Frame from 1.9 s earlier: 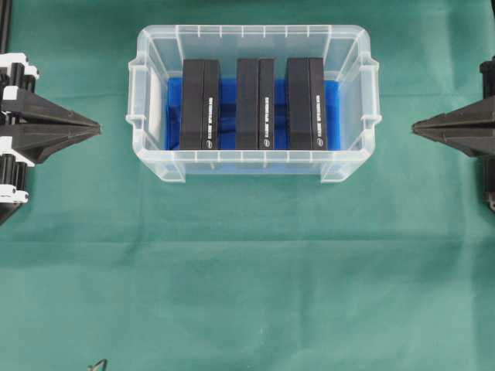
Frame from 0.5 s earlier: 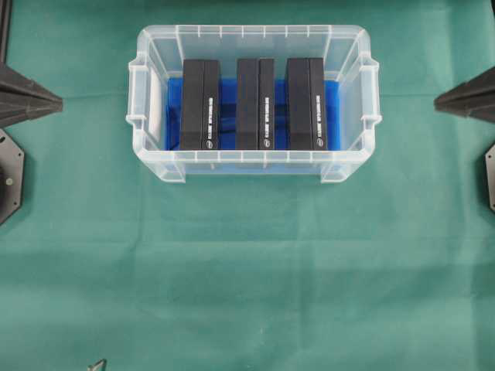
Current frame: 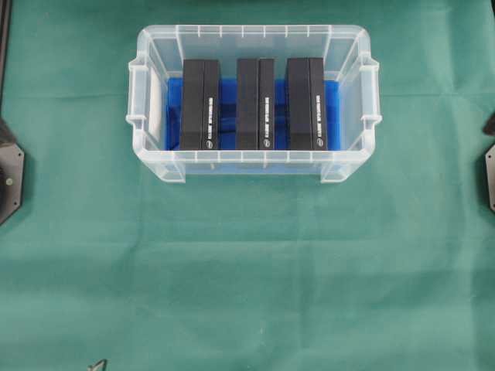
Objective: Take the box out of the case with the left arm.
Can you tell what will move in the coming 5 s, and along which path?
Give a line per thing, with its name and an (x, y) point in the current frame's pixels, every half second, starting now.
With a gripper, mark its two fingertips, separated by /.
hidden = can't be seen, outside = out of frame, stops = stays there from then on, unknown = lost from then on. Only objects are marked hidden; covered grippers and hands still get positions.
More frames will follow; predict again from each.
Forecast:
robot's left gripper: (6, 137)/(7, 143) outside outside outside outside outside/(8, 74) outside/(18, 74) outside/(18, 74) outside/(48, 76) (107, 72)/(172, 76) (205, 73)/(270, 80)

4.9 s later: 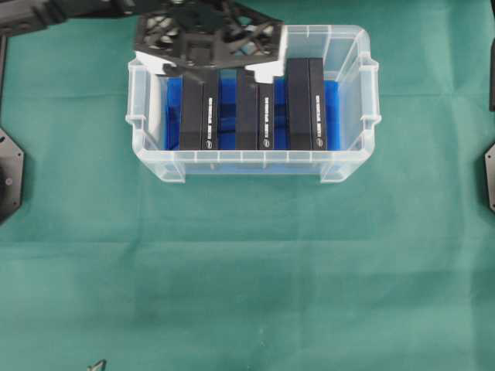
robot's left gripper: (195, 74)/(259, 80) (230, 76)/(294, 83) (234, 81)/(296, 88) (234, 81)/(296, 89) (234, 80)/(296, 89) (234, 79)/(296, 88) (229, 85)/(289, 94) (230, 95)/(287, 103) (228, 105)/(282, 113) (233, 109)/(285, 117) (233, 109)/(286, 115)

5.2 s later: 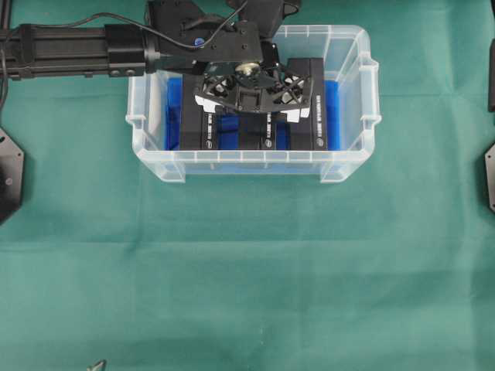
black RealSense box: (257, 110) (250, 108) (247, 102) (252, 87) (258, 73) (258, 70) (258, 70) (251, 70) (251, 103) (251, 139) (244, 175)
robot's left gripper: (237, 110)/(282, 116) (238, 114)/(276, 118) (230, 99)/(271, 103) (241, 65)/(289, 68) (238, 58)/(287, 61) (237, 57)/(286, 59) (237, 56)/(286, 59) (230, 57)/(279, 60) (232, 71)/(281, 73) (227, 136)/(277, 139) (213, 209)/(265, 212)

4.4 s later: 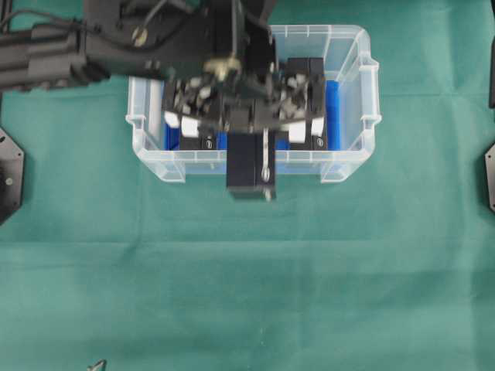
black RealSense box: (251, 134) (244, 171) (238, 207) (231, 243) (240, 248) (238, 250) (241, 252) stops
robot's left gripper: (229, 126)/(279, 129) (215, 201)/(267, 204) (205, 241)/(258, 244) (205, 238)/(254, 241) (218, 244)/(259, 247) (219, 249)/(257, 253) (216, 250)/(262, 254) (204, 248)/(258, 252) (202, 233)/(263, 240) (186, 229)/(247, 237) (79, 224)/(141, 227)

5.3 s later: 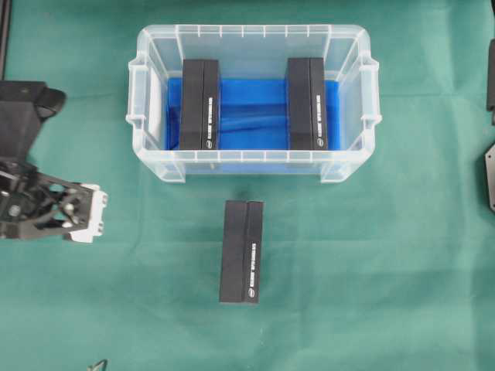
robot's left gripper: (34, 209)/(94, 213) (17, 177)/(75, 181) (19, 107)/(77, 111) (27, 90)/(84, 95) (29, 91)/(87, 95) (83, 86)/(140, 90) (175, 84)/(233, 91) (171, 83)/(230, 91) (169, 84)/(229, 92) (169, 84)/(228, 92) (164, 89)/(223, 98)

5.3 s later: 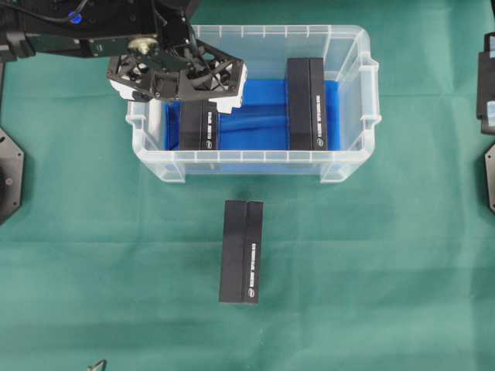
black RealSense box: (200, 111) (200, 111) (200, 111) (201, 111) (201, 110) (201, 110) (201, 110) (197, 104) (188, 94) (173, 78) (169, 72)
robot's left gripper: (165, 95)/(221, 104) (171, 104)/(225, 110) (173, 108)/(225, 114) (172, 109)/(224, 116) (176, 111)/(227, 118) (185, 113)/(224, 118) (186, 113)/(224, 118) (178, 110)/(218, 116) (164, 87)/(208, 91) (141, 58)/(192, 62) (138, 53)/(190, 56)

